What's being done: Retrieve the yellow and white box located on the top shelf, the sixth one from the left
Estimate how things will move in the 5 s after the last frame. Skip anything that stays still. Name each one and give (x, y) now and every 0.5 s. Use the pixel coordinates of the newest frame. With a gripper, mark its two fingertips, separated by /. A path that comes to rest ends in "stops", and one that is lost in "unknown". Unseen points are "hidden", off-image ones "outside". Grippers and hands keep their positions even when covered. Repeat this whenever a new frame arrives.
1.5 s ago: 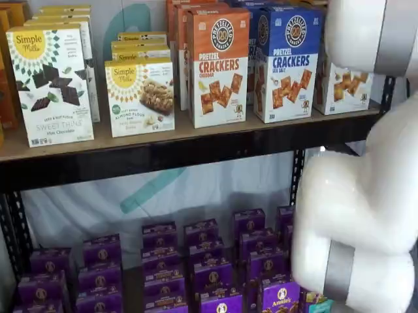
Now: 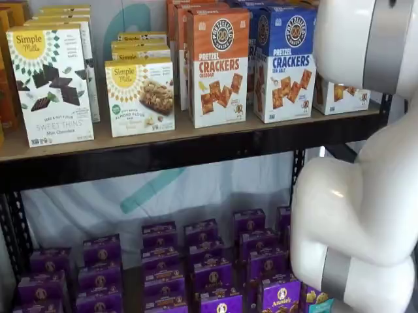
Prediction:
robot gripper: (327, 55)/(381, 52) (333, 48)/(386, 44) (333, 44)/(386, 41) (333, 41)/(385, 38) (332, 38)/(383, 36) (331, 37)/(382, 34) (330, 37)/(381, 34) (331, 37)/(379, 34) (332, 37)/(377, 34) (332, 37)/(377, 34) (335, 35)/(380, 33)

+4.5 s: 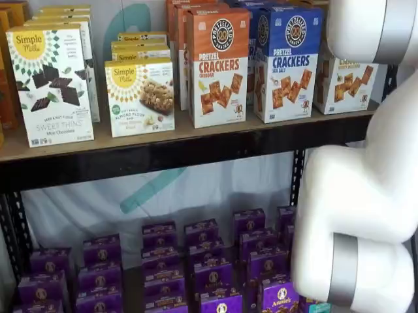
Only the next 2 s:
yellow and white pretzel crackers box: (347, 59) (351, 57) (357, 57) (369, 73) (360, 91)
robot gripper: (332, 37)/(377, 34) (335, 35)/(380, 33) (342, 37)/(389, 35) (351, 51)/(400, 49) (345, 68)/(396, 67)

